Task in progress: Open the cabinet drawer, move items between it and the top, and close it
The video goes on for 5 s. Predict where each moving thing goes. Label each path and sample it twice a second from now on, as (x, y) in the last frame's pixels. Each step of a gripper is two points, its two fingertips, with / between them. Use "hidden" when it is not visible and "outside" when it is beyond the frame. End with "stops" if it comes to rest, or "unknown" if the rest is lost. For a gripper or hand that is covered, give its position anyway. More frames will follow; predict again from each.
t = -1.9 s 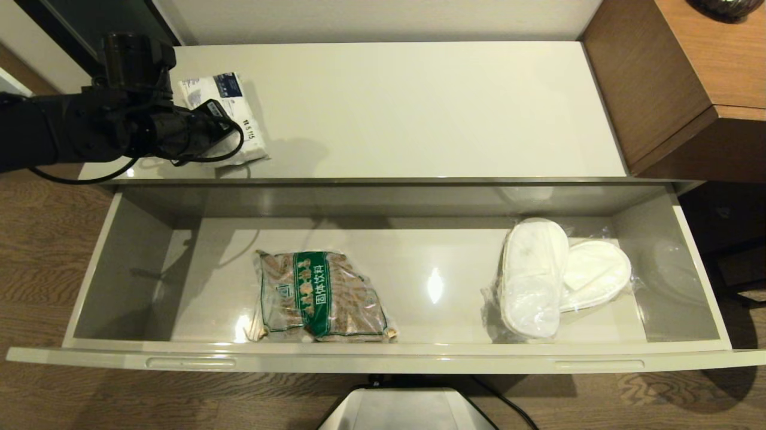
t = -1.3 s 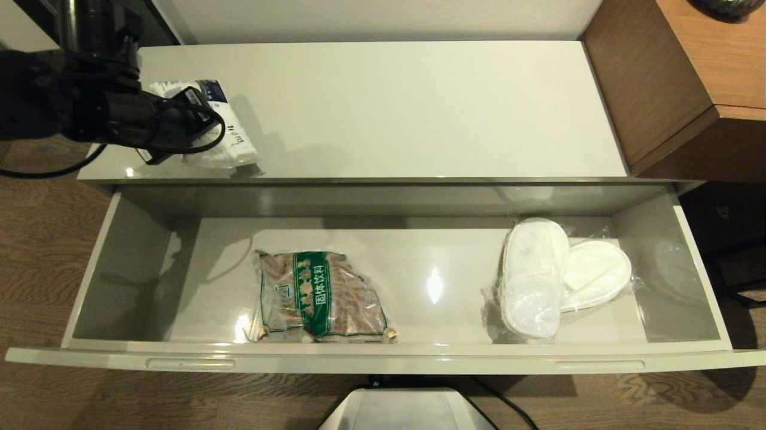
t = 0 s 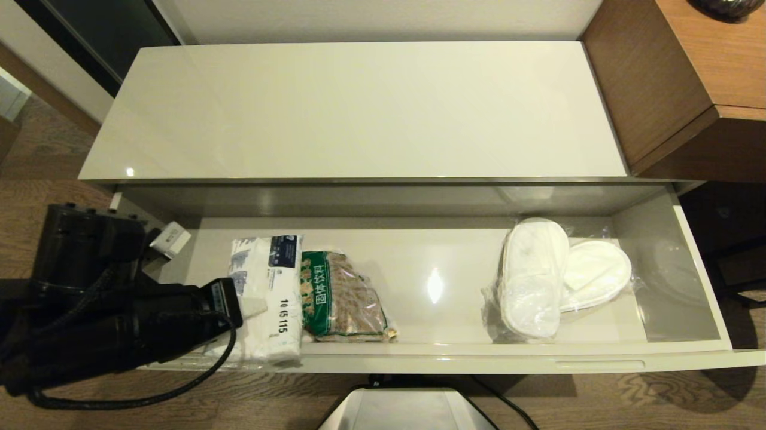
white and blue tissue pack: (260, 301) (285, 295) (268, 279) (252, 280) (241, 277) (231, 275) (225, 273) (223, 273) (224, 285) stops
robot's left gripper: (250, 314)/(262, 308) (285, 308)/(296, 304) (252, 292)/(263, 287) (245, 296)/(256, 290) (259, 300)/(270, 295) (233, 291)/(244, 285) (216, 287)/(227, 281) (215, 287)/(226, 281) (204, 293)/(229, 279) (193, 298)/(236, 275) (178, 306)/(233, 278)

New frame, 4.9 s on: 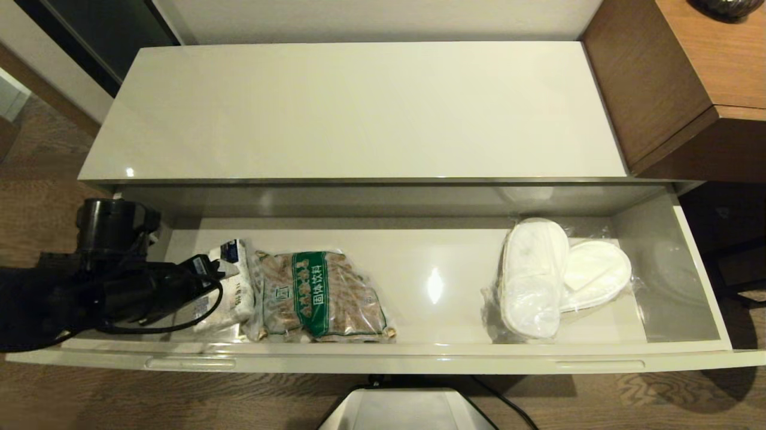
robot's left gripper: (185, 301)/(236, 274) (154, 328)/(219, 300) (114, 369)/(136, 363) outside outside outside outside outside outside outside outside

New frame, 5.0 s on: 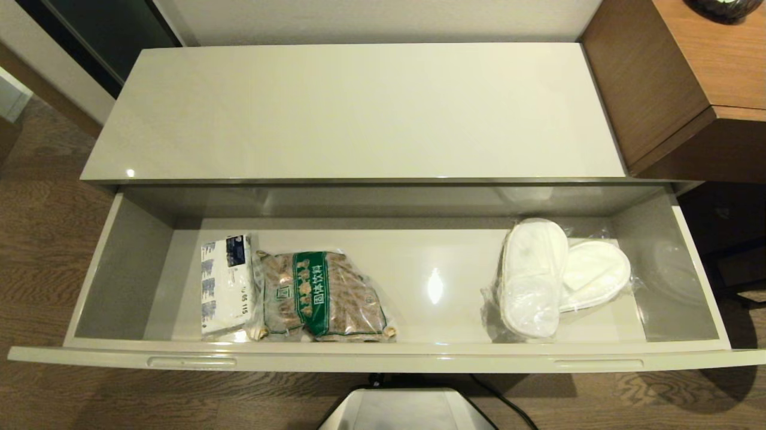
white and blue tissue pack: (227, 283) (227, 283) (227, 283) (229, 274) (233, 256) hidden hidden hidden hidden hidden hidden
glossy white cabinet drawer: (394, 278) (394, 278) (394, 278) (394, 269) (393, 244) (392, 225) (391, 205) (390, 195) stops
robot's left gripper: outside outside outside (191, 366)/(194, 365) (209, 325)/(212, 324) (243, 255)/(245, 254) (242, 236)/(244, 235) (174, 225)/(177, 223) outside outside outside

